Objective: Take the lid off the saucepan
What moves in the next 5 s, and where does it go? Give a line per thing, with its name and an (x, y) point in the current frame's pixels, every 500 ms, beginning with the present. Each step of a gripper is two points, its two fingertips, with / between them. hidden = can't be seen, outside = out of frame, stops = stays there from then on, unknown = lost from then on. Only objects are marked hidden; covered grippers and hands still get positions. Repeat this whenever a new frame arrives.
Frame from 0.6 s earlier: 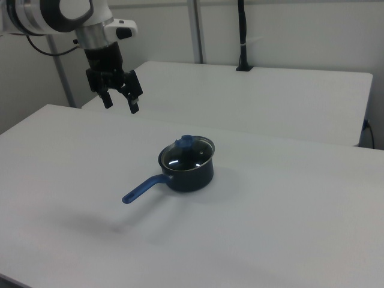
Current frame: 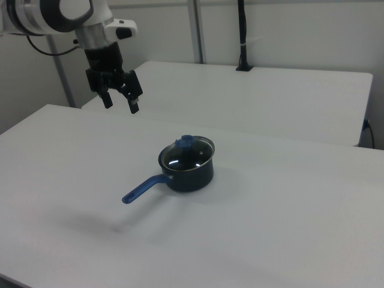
glass lid with blue knob: (188, 153) (188, 153) (188, 153) (188, 153) (188, 153) (187, 153) (178, 156) (146, 169) (113, 181) (89, 192) (93, 197)
black robot gripper: (109, 107)/(134, 113) (131, 110)/(156, 118) (154, 113)/(177, 122) (164, 123)/(185, 131) (174, 133)/(192, 141) (177, 137)/(192, 144) (170, 143)/(183, 149) (138, 156)/(151, 162) (105, 169)/(119, 175) (81, 177)/(95, 183) (83, 170)/(100, 176)

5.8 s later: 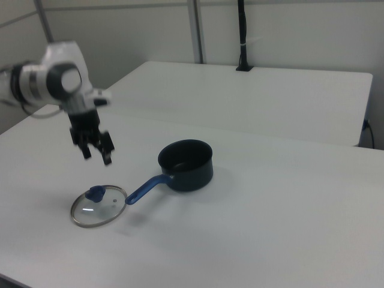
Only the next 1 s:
black robot gripper: (87, 158)/(108, 164) (110, 123)/(131, 130) (119, 107)/(145, 114)

